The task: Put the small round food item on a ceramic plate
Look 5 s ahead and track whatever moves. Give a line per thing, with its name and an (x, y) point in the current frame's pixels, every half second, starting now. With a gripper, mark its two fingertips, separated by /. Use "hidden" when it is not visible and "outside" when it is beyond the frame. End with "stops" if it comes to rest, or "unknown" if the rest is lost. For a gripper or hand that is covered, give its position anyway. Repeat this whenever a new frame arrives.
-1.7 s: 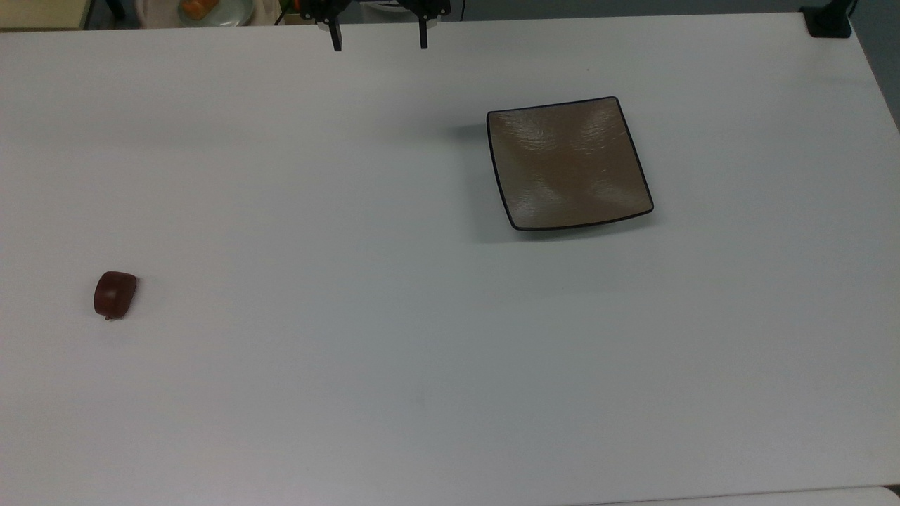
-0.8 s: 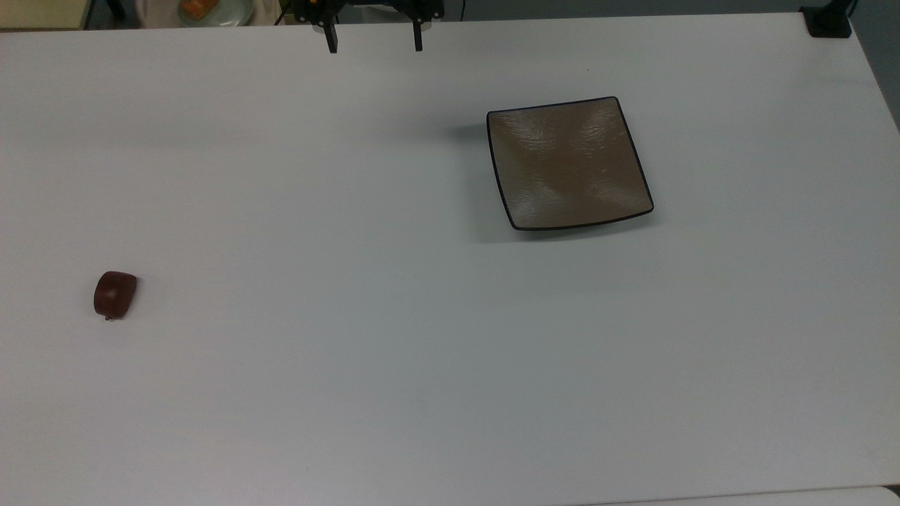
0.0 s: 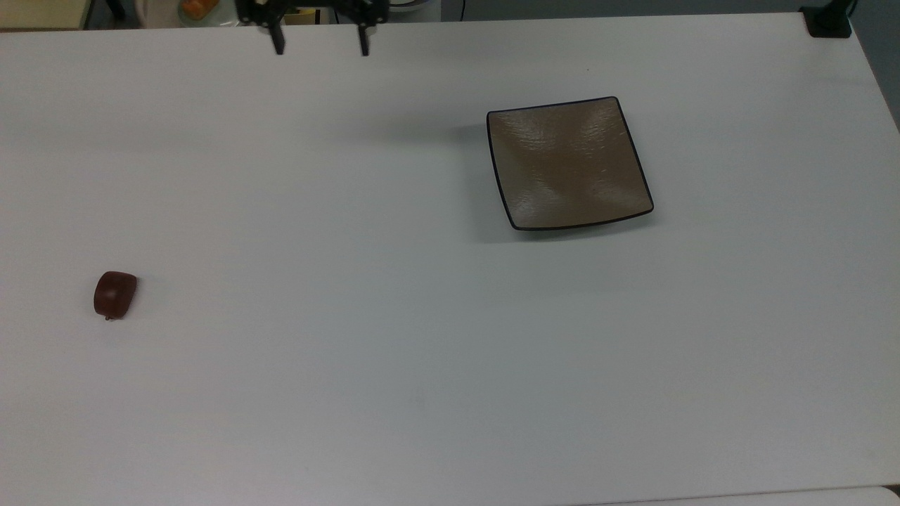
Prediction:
small reddish-brown sausage: (115, 295) (115, 295) (115, 295) (115, 295) (115, 295) (115, 295) (115, 296) (112, 292) (114, 252) (212, 174) (332, 118)
gripper: (286, 51)/(363, 52) (193, 97)/(266, 110) (109, 150)/(178, 174) (78, 218)/(139, 245) (83, 261)/(143, 288) (82, 277)/(144, 299) (103, 292)/(131, 301) (109, 295)/(117, 298) (111, 254)/(118, 256) (197, 169)/(206, 171) (338, 103)/(347, 102)

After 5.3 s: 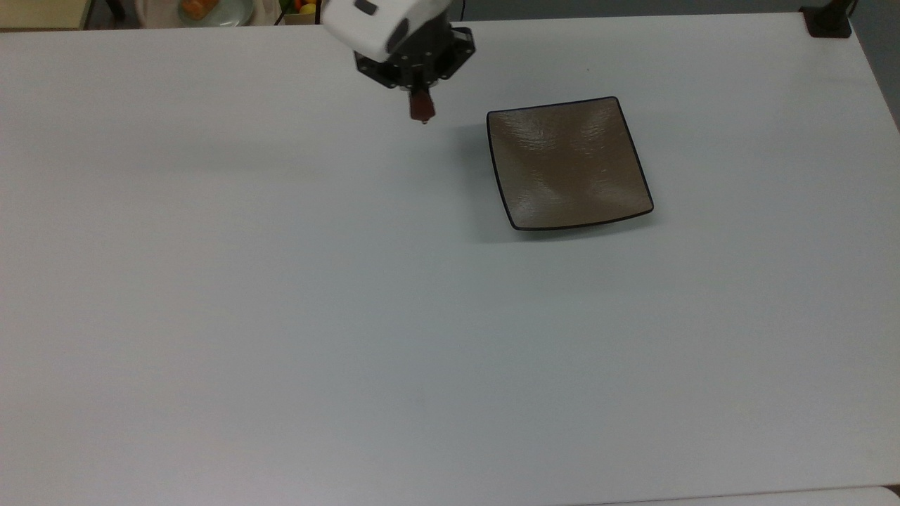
small reddish-brown sausage: (420, 101) (490, 104) (534, 138) (560, 161) (569, 177) (562, 177) stops
gripper: (414, 98)/(423, 96) (485, 103)/(493, 102) (531, 140)/(540, 139) (565, 165)/(573, 164) (564, 180)/(584, 176) (545, 179)/(602, 168) (533, 160)/(594, 151) (471, 62)/(542, 60) (369, 5)/(446, 11) (351, 44)/(429, 41) (347, 48)/(425, 45)

